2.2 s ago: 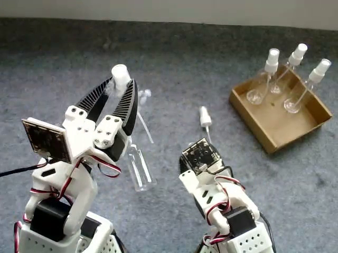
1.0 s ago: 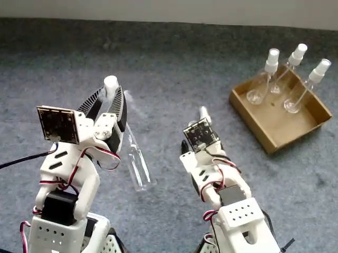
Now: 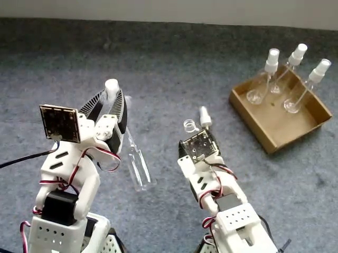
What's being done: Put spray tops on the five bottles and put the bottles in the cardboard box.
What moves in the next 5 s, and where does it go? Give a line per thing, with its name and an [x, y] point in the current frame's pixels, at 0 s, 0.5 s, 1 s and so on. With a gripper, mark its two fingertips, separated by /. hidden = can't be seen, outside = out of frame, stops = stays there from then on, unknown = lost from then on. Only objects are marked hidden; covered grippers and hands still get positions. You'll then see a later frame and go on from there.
white spray top with tube: [117, 103] [123, 104] [126, 104] [126, 109] [119, 119] [108, 123] [109, 129] [110, 132] stops
clear plastic bottle: [196, 147] hidden hidden hidden hidden hidden [200, 168] stops
left gripper: [105, 89]/[121, 89] [112, 90]/[127, 91] [115, 91]/[130, 92] [115, 96]/[130, 97] [108, 105]/[122, 106] [96, 109]/[110, 109] [97, 115]/[111, 114] [99, 118]/[112, 117] stops
right gripper: [181, 141]/[207, 129] [189, 141]/[215, 132] [194, 137]/[219, 129] [195, 139]/[219, 132] [193, 151]/[215, 143] [187, 156]/[210, 149] [183, 163]/[207, 155] [184, 165]/[208, 157] [184, 166]/[208, 157] [183, 167]/[207, 158] [183, 169]/[205, 160]

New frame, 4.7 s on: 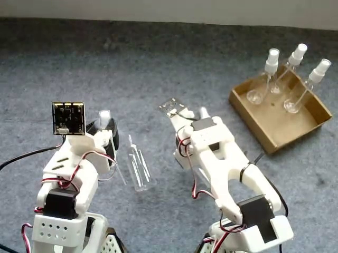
white spray top with tube: [110, 133] [110, 133] [110, 133] [105, 117] [118, 97] [124, 84] [146, 72] [164, 63] hidden hidden [146, 92]
clear plastic bottle: [199, 169] [198, 170] hidden [208, 134] [205, 138] [206, 134] [204, 132] [202, 123] [204, 117] [208, 116] [208, 117]
left gripper: [99, 119]/[112, 118] [99, 119]/[112, 118] [99, 119]/[112, 118] [93, 104]/[107, 104] [105, 86]/[122, 88] [109, 75]/[128, 76] [131, 62]/[149, 64] [156, 40]/[170, 44] [167, 37]/[175, 41] [167, 59]/[174, 63] [158, 71]/[165, 74]
right gripper: [182, 168]/[206, 159] [183, 170]/[204, 161] [184, 131]/[212, 122] [196, 135]/[222, 127] [194, 140]/[218, 131] [192, 133]/[218, 125] [190, 131]/[215, 123] [187, 121]/[214, 114] [190, 113]/[218, 108] [195, 112]/[222, 106] [194, 113]/[221, 108]

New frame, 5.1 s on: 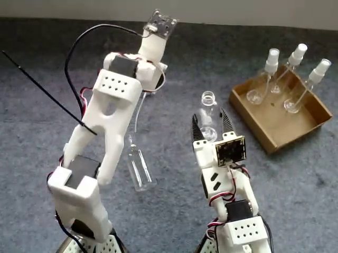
clear plastic bottle: [208, 117] [208, 118] [208, 118] [208, 119] [208, 119] [208, 119] [208, 119] [208, 119] [207, 119] [204, 120] [199, 121]
left gripper: [156, 74]/[163, 76] [152, 77]/[161, 80] [149, 80]/[159, 83] [145, 83]/[157, 86] [146, 80]/[159, 83] [149, 79]/[163, 83] [148, 81]/[161, 84] [147, 83]/[160, 87] [146, 79]/[158, 83] [139, 62]/[151, 65] [156, 34]/[172, 38]
right gripper: [194, 113]/[221, 108] [194, 114]/[221, 109] [194, 115]/[221, 109] [194, 115]/[221, 110] [194, 115]/[221, 110] [194, 115]/[221, 110] [194, 115]/[221, 110] [194, 115]/[221, 110] [193, 116]/[220, 110] [190, 116]/[217, 110] [185, 118]/[212, 111]

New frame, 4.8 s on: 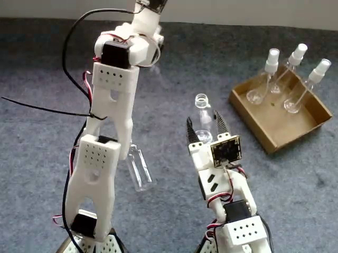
white spray top with tube: hidden [178, 22] [170, 31] [134, 47] [124, 77] [147, 72] [164, 55] [174, 44] [192, 50] [187, 50] [187, 64]
clear plastic bottle: [203, 120] [194, 122] [191, 123] stops
left gripper: [149, 43]/[161, 46] [167, 21]/[188, 26] [164, 18]/[190, 31] [127, 31]/[156, 48] [118, 61]/[144, 77] [143, 58]/[165, 70] [158, 42]/[179, 52] [168, 31]/[190, 39] [187, 37]/[208, 46] [180, 37]/[202, 45] [179, 54]/[200, 61]
right gripper: [189, 117]/[215, 110] [180, 120]/[206, 111] [177, 121]/[203, 112] stops

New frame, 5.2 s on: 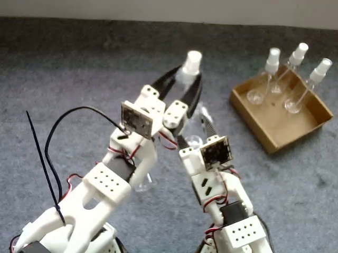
white spray top with tube: [190, 74] [190, 97] [187, 102] [185, 107] [188, 114] [189, 116] [191, 123] [198, 121] [206, 116] [213, 111] [199, 113]
clear plastic bottle: [191, 125] [191, 125] [188, 127] [189, 130] [191, 136] [191, 137] [193, 142] [200, 140] [206, 136] [212, 131] [200, 132]
left gripper: [182, 65]/[201, 73] [184, 87]/[201, 95] [180, 92]/[197, 98] [179, 98]/[196, 103] [182, 105]/[199, 110] [183, 107]/[200, 112] [185, 113]/[201, 120] [186, 115]/[202, 122] [178, 108]/[198, 117] [167, 100]/[193, 112] [160, 104]/[185, 115]
right gripper: [177, 124]/[203, 114] [177, 124]/[203, 114] [177, 126]/[203, 118] [178, 129]/[204, 122] [180, 135]/[207, 127] [181, 138]/[207, 128] [182, 143]/[208, 133] [189, 141]/[214, 133] [194, 137]/[220, 128] [200, 131]/[226, 121] [186, 129]/[212, 121]

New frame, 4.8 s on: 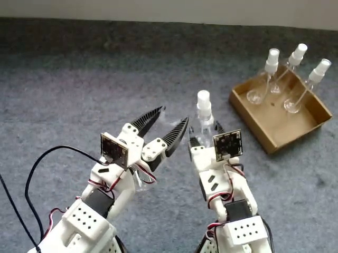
white spray top with tube: [204, 112] [192, 116] [186, 117] [186, 117] [187, 117] [188, 116] [189, 116] [190, 115] [205, 112] [245, 105] [291, 91]
clear plastic bottle: [205, 131] [192, 134] [187, 135] [187, 135] [187, 134] [188, 134] [188, 134] [188, 134] [203, 132] [240, 125] [282, 111]
left gripper: [163, 106]/[188, 117] [155, 102]/[179, 111] [147, 95]/[159, 99] [151, 90]/[159, 93] [167, 91]/[174, 94] [173, 96]/[181, 99] [177, 101]/[186, 105] [181, 106]/[191, 110] [169, 106]/[178, 110] [161, 108]/[170, 111] [161, 110]/[169, 114]
right gripper: [191, 127]/[217, 121] [179, 132]/[204, 123] [173, 134]/[199, 123] [173, 134]/[199, 123] [173, 134]/[199, 123] [173, 134]/[199, 123] [173, 134]/[199, 123] [173, 134]/[199, 123] [190, 133]/[216, 122] [224, 129]/[253, 120] [267, 102]/[299, 104]

